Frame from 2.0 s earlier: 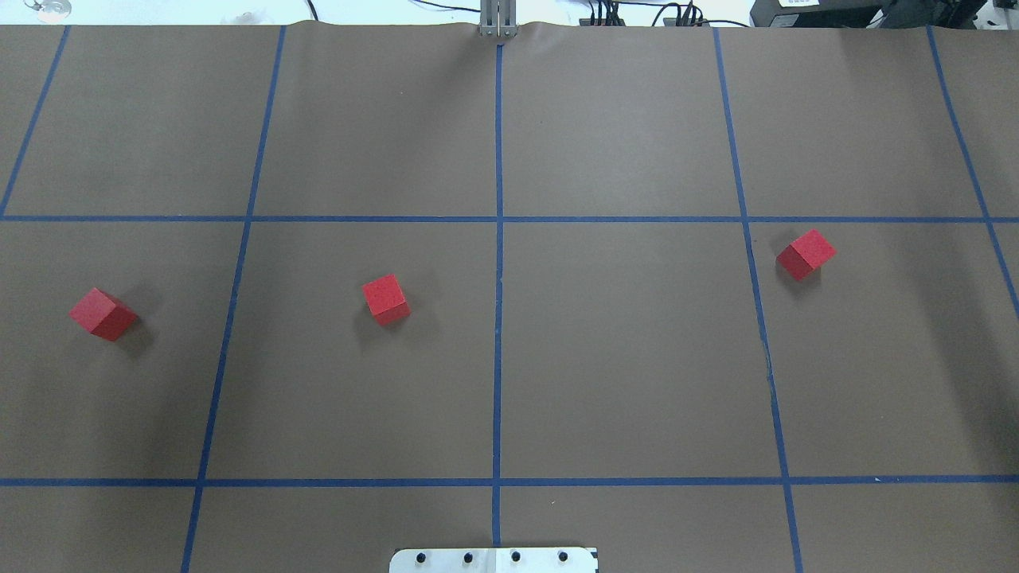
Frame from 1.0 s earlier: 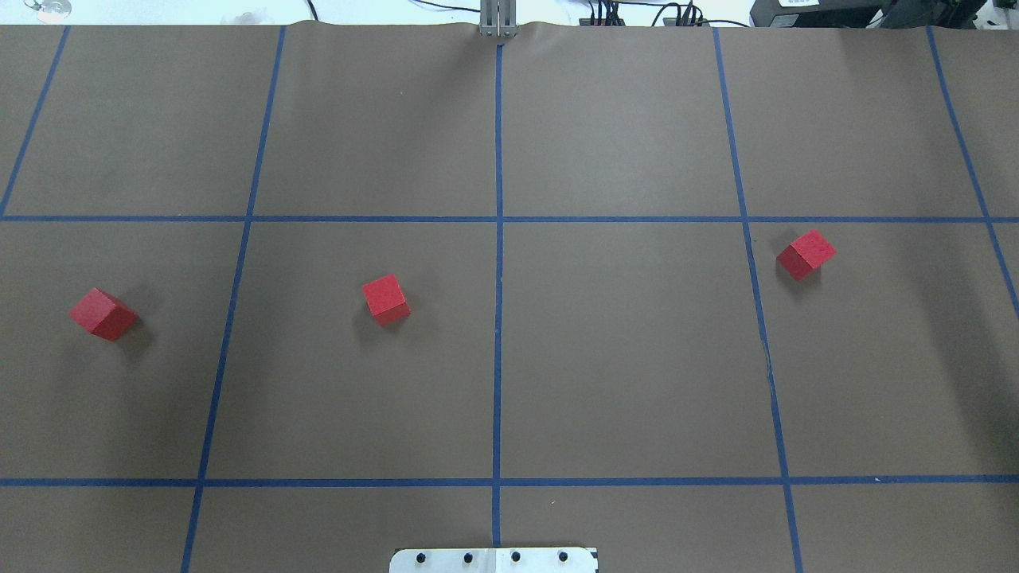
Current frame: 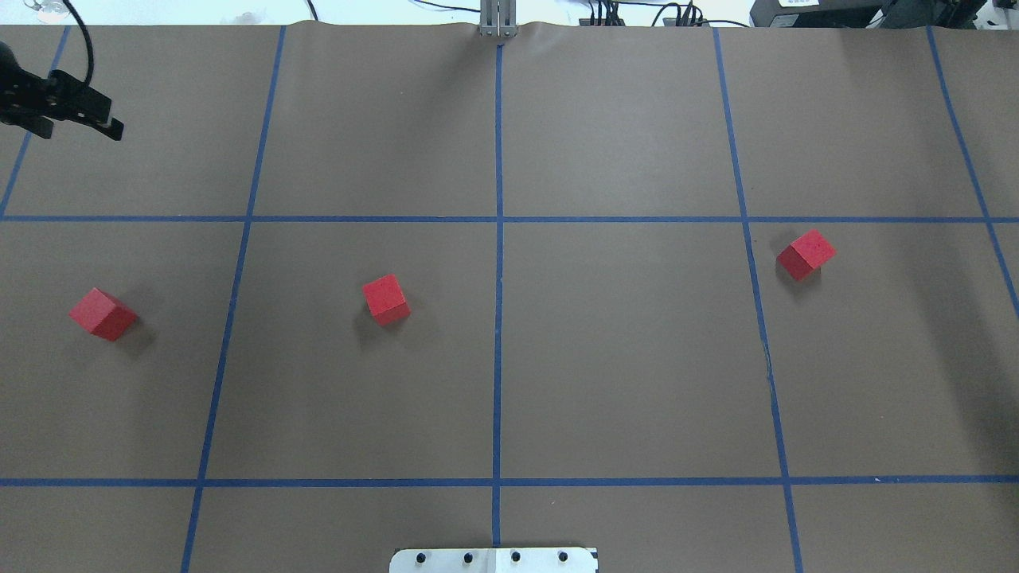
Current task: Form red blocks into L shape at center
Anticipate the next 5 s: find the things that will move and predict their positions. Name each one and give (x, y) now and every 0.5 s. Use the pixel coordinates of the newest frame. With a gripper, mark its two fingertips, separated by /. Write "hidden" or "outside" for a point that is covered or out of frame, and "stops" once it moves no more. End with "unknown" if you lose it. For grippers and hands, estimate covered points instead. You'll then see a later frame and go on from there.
red cube: (385, 299) (385, 299) (385, 299) (385, 299) (385, 299) (385, 299) (385, 299) (398, 289) (420, 275) (471, 253) (492, 240)
robot's left gripper: (58, 133)/(123, 135) (201, 222)/(271, 207) (303, 306)/(367, 286) (347, 310)/(407, 289) (355, 308)/(413, 288) (356, 308)/(413, 289) (354, 308)/(410, 289) (367, 302)/(404, 289) (402, 275)/(436, 267) (461, 248)/(495, 245) (479, 237)/(512, 236)

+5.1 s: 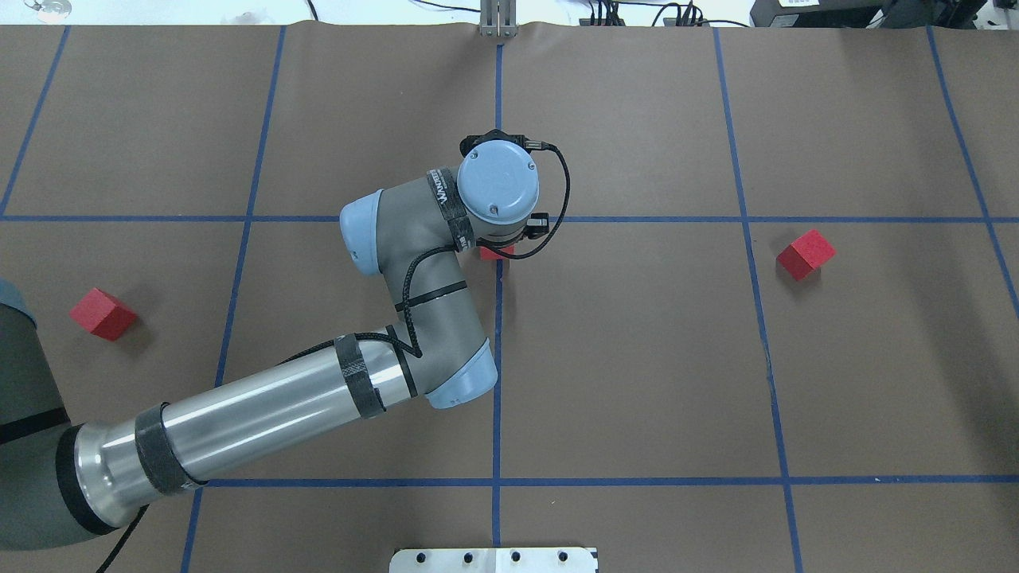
red cube: (806, 255) (806, 255) (806, 255) (806, 255) (806, 255) (806, 255) (806, 255) (806, 255) (805, 255) (804, 255) (775, 233)
robot's left gripper: (479, 236)/(512, 236) (479, 235)/(513, 236) (469, 219)/(527, 219) (415, 162)/(477, 156) (244, 121)/(310, 120) (149, 105)/(216, 109) (142, 109)/(210, 113) (142, 110)/(209, 114) (141, 110)/(209, 115) (141, 110)/(208, 115) (125, 107)/(193, 113)
robot's right gripper: outside outside outside outside (918, 227)/(967, 208) (850, 247)/(895, 220) (813, 255)/(856, 228) (801, 265)/(843, 239) (797, 278)/(838, 252) (798, 276)/(825, 259) (777, 250)/(803, 236)

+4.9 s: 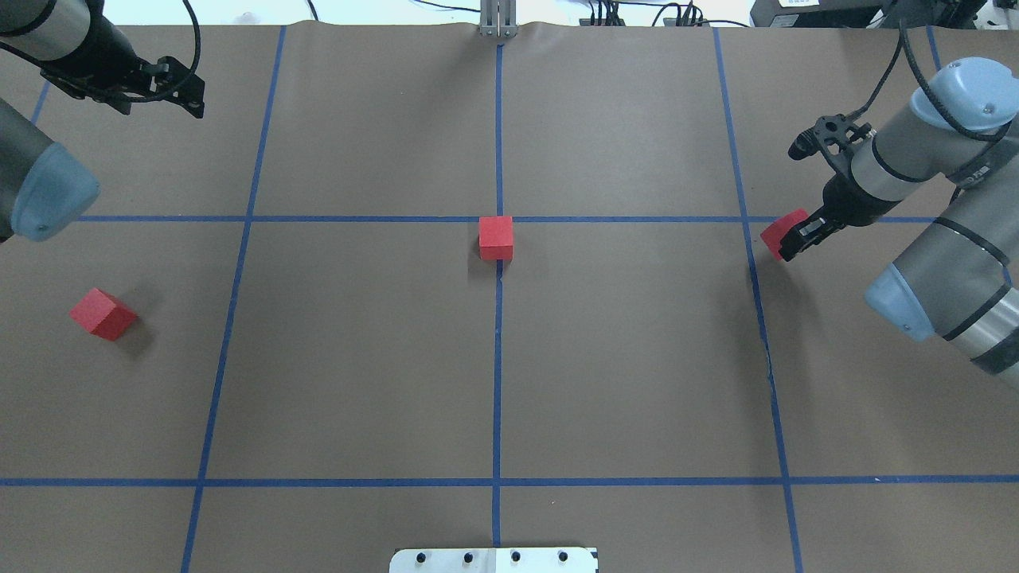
red cube: (788, 236) (706, 221) (629, 247) (549, 288) (504, 309) (501, 296) (500, 285) (500, 279) stops
robot's left gripper: (130, 107)/(198, 112) (78, 105)/(147, 116) (37, 99)/(106, 114) (25, 98)/(95, 113) stops
robot's right gripper: (784, 256)/(809, 242) (703, 234)/(733, 226) (585, 274)/(619, 270) (510, 326)/(547, 322) (483, 325)/(518, 322) (482, 312)/(517, 309) (486, 302)/(520, 299) (489, 298)/(523, 295) stops

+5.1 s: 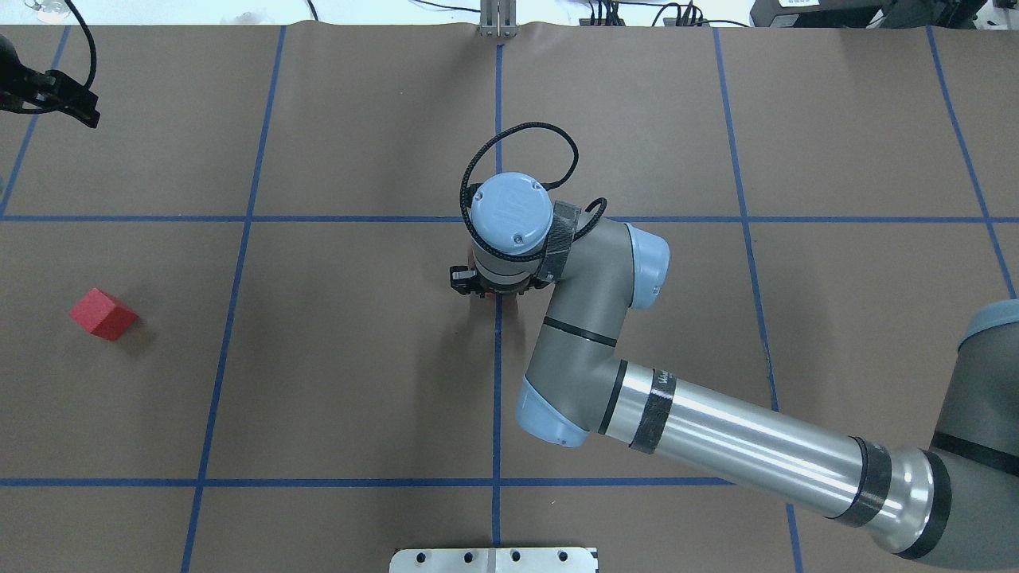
robot's left gripper: (23, 105)/(92, 120) (22, 106)/(92, 120) (22, 106)/(92, 120) (22, 105)/(92, 120) (23, 105)/(92, 120) (14, 116)/(84, 130) (3, 172)/(69, 175) (43, 229)/(103, 237) (54, 256)/(109, 276) (65, 270)/(115, 296) (76, 282)/(124, 309)
robot's right gripper: (485, 293)/(519, 290) (486, 292)/(519, 289) (487, 290)/(520, 287) (487, 289)/(522, 286) (478, 284)/(530, 280) (473, 256)/(533, 254) (519, 205)/(583, 209) (605, 187)/(669, 187) (646, 182)/(709, 178) (651, 184)/(713, 180) (654, 187)/(717, 183)

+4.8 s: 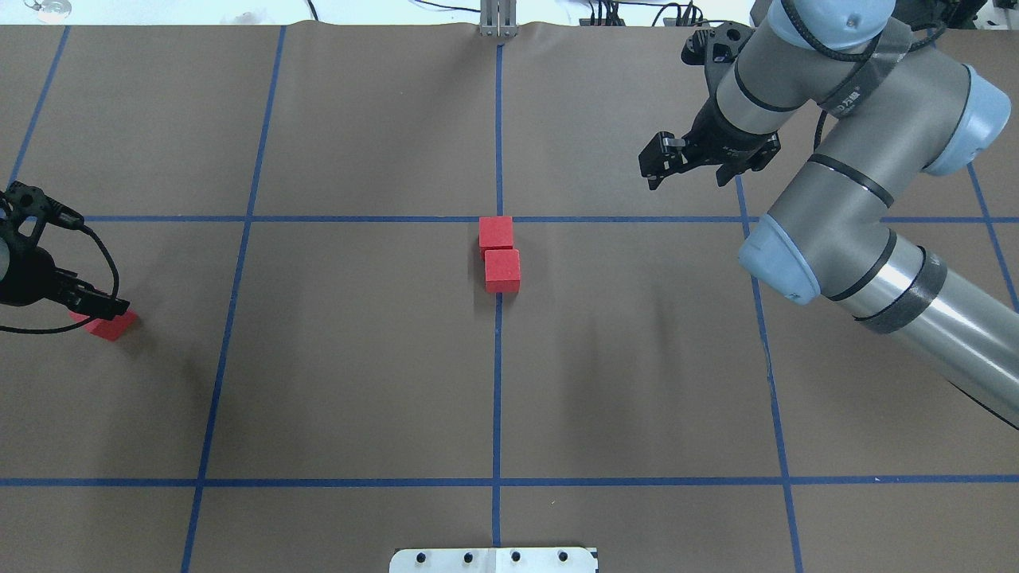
red cube: (104, 314) (104, 314) (104, 314) (104, 315) (105, 317) (129, 296) (177, 253) (236, 216) (342, 214) (400, 217) (426, 224)
robot's left gripper: (74, 279)/(123, 306) (75, 286)/(124, 313) (74, 290)/(122, 316) (84, 295)/(132, 321) (87, 297)/(131, 322) (104, 297)/(131, 312) (150, 240)/(185, 247) (218, 218)/(249, 200) (323, 228)/(339, 199) (392, 225)/(399, 194) (417, 245)/(422, 215)
robot's right gripper: (652, 185)/(715, 181) (656, 188)/(718, 184) (657, 188)/(719, 184) (659, 190)/(721, 186) (659, 189)/(721, 186) (658, 189)/(720, 185) (666, 179)/(729, 176) (701, 180)/(763, 173) (768, 193)/(826, 179) (795, 196)/(852, 179) (797, 197)/(855, 180)

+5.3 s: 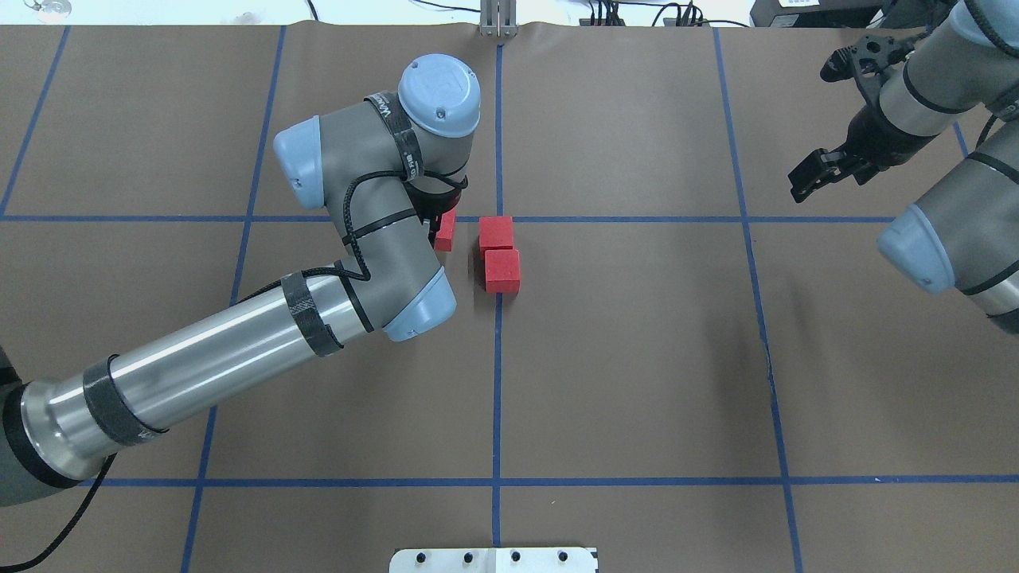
red cube: (438, 229) (442, 228) (446, 233) (458, 236) stops
robot's left gripper: (424, 244)/(430, 214) (431, 242)/(436, 212) (435, 246)/(440, 216) (450, 250)/(455, 220) (453, 254)/(458, 225) (453, 253)/(458, 224) (452, 257)/(459, 221) (448, 265)/(458, 214) (420, 240)/(434, 189) (293, 231)/(339, 190) (96, 199)/(170, 185)
robot's right gripper: (796, 197)/(854, 180) (794, 195)/(851, 177) (793, 195)/(851, 177) (794, 196)/(852, 178) (795, 196)/(852, 178) (795, 196)/(852, 179) (795, 196)/(852, 178) (795, 196)/(852, 179) (792, 193)/(850, 175) (803, 191)/(861, 173) (866, 163)/(929, 152)

